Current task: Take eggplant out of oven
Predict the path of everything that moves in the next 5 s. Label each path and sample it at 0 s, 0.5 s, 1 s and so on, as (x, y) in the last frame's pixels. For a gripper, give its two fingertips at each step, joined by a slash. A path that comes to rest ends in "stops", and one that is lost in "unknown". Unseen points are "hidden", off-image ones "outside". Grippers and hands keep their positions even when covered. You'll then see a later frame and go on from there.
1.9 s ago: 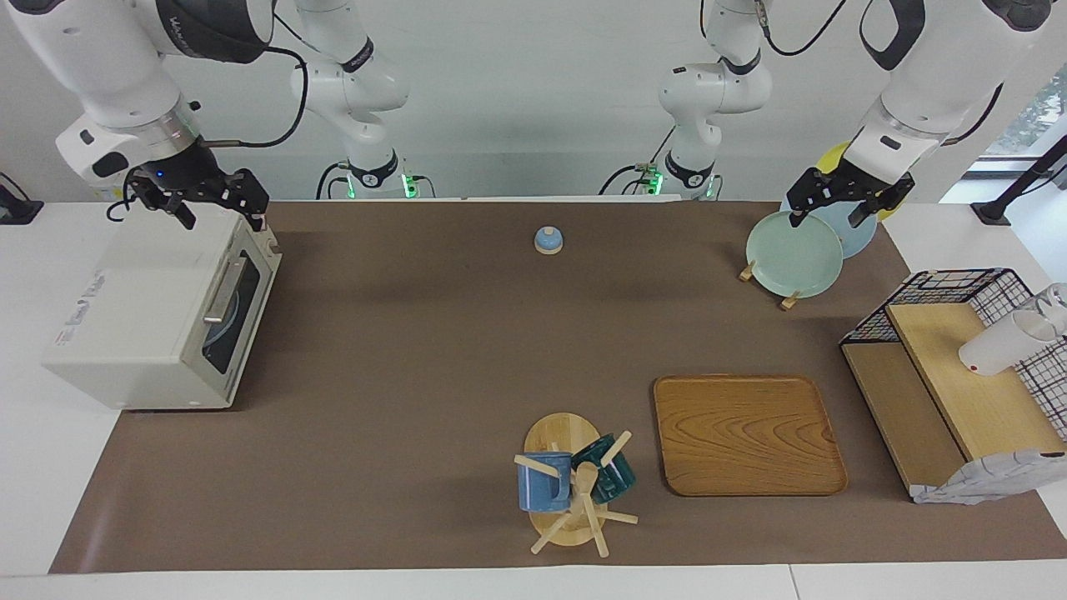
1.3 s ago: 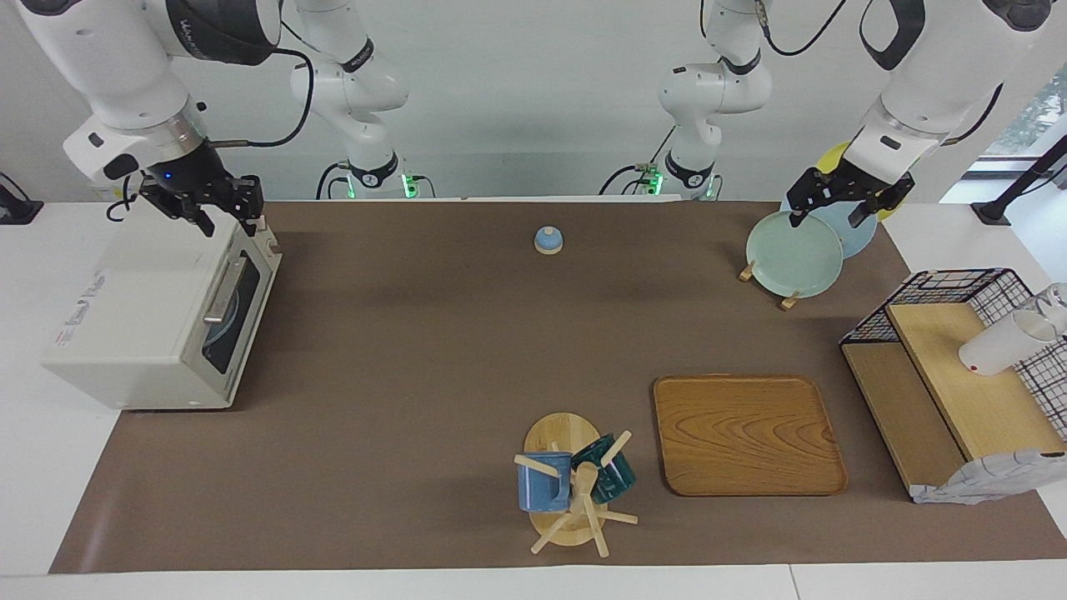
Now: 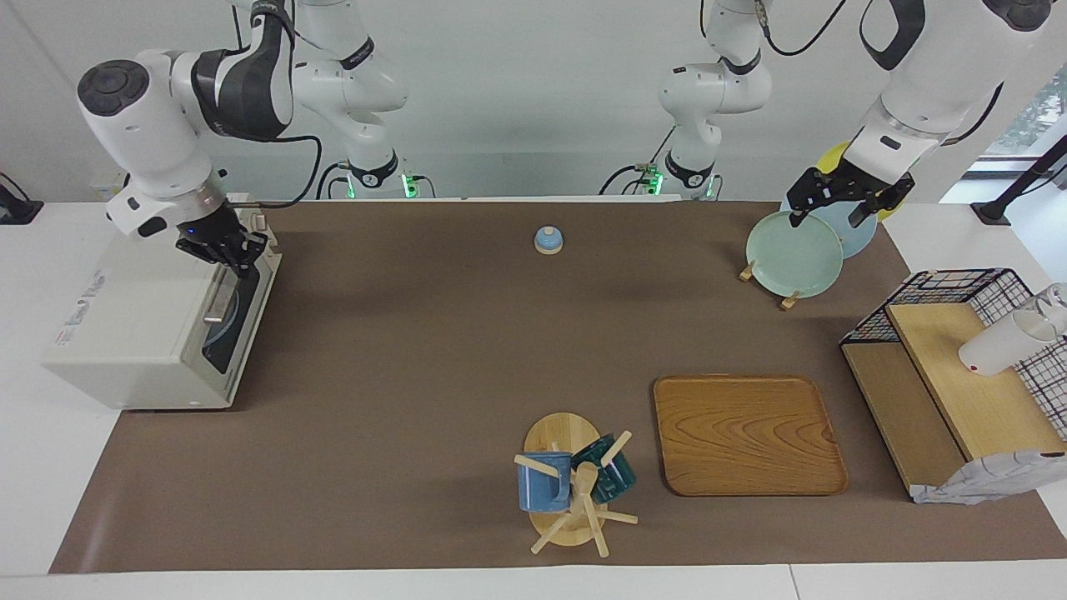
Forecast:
toaster oven door: (235, 315) (235, 315) (238, 315) (251, 319) (277, 329) (290, 338) stops
robot's right gripper: (236, 276)/(237, 276) (230, 282)/(231, 282) (235, 283)/(235, 283) (284, 297)/(285, 297) (325, 326)/(325, 326) (344, 343)/(345, 343) (338, 317)/(356, 318) (274, 300)/(299, 301) (278, 306)/(302, 305) (273, 308)/(296, 307) (284, 308)/(286, 308)

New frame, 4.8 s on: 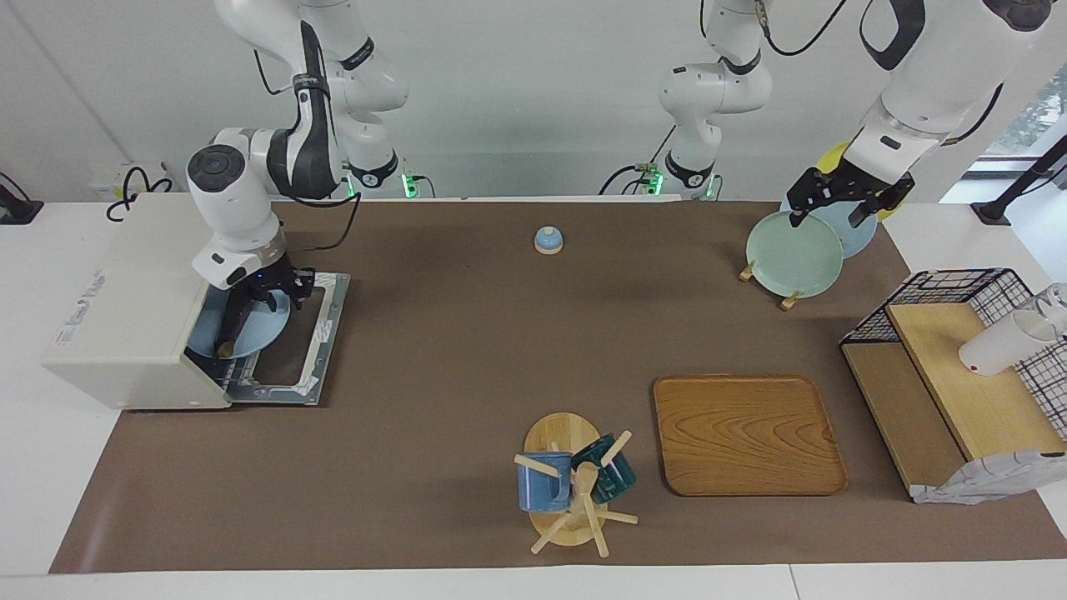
light blue plate: (240, 317) (265, 317) (396, 292) (494, 286) (548, 306) stops
dark purple eggplant: (233, 315) (262, 317) (392, 291) (488, 284) (542, 303) (548, 309) stops
robot's left gripper: (798, 222)/(853, 222) (798, 222)/(853, 222) (798, 222)/(853, 222) (798, 222)/(853, 222) (798, 222)/(853, 222) (798, 222)/(853, 222) (796, 222)/(851, 222) (739, 225)/(794, 224) (641, 241)/(690, 241) (557, 290)/(601, 287) (528, 306)/(570, 304)
robot's right gripper: (279, 309)/(295, 308) (315, 302)/(317, 302) (465, 274)/(467, 273) (586, 285)/(587, 285) (590, 301)/(591, 301) (582, 299)/(598, 298) (470, 305)/(479, 305) (377, 323)/(379, 323) (349, 330)/(351, 330) (343, 333)/(344, 333) (335, 331)/(337, 331)

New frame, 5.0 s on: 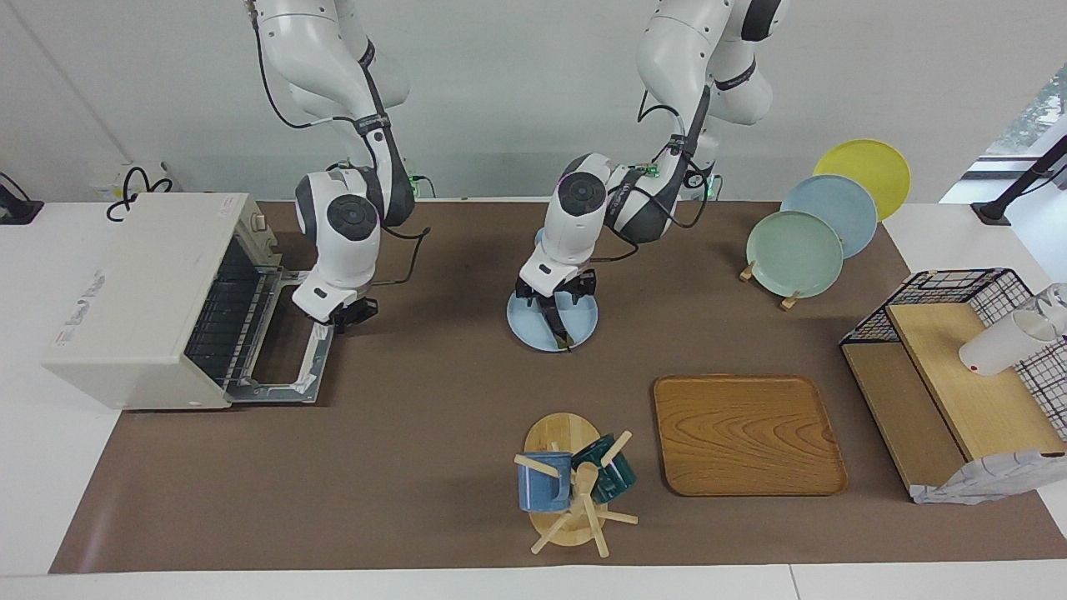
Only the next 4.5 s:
toaster oven door: (290, 337) (271, 324) (238, 315) stops
dark purple eggplant: (550, 312) (550, 312) (554, 312) (602, 322) (704, 367) (769, 419) (766, 437) stops
robot's left gripper: (528, 306)/(570, 304) (532, 309)/(570, 307) (542, 311)/(558, 310) (576, 315)/(593, 314) (706, 362)/(723, 360) (753, 424)/(769, 421) (753, 433)/(777, 428) (765, 420)/(811, 412) (808, 301)/(859, 294) (795, 234)/(847, 230)
robot's right gripper: (335, 330)/(336, 330) (306, 312)/(309, 311) (239, 285)/(245, 285) (224, 235)/(240, 233) (224, 227)/(266, 220) (234, 225)/(297, 218) (216, 221)/(280, 217) (202, 217)/(263, 220) stops

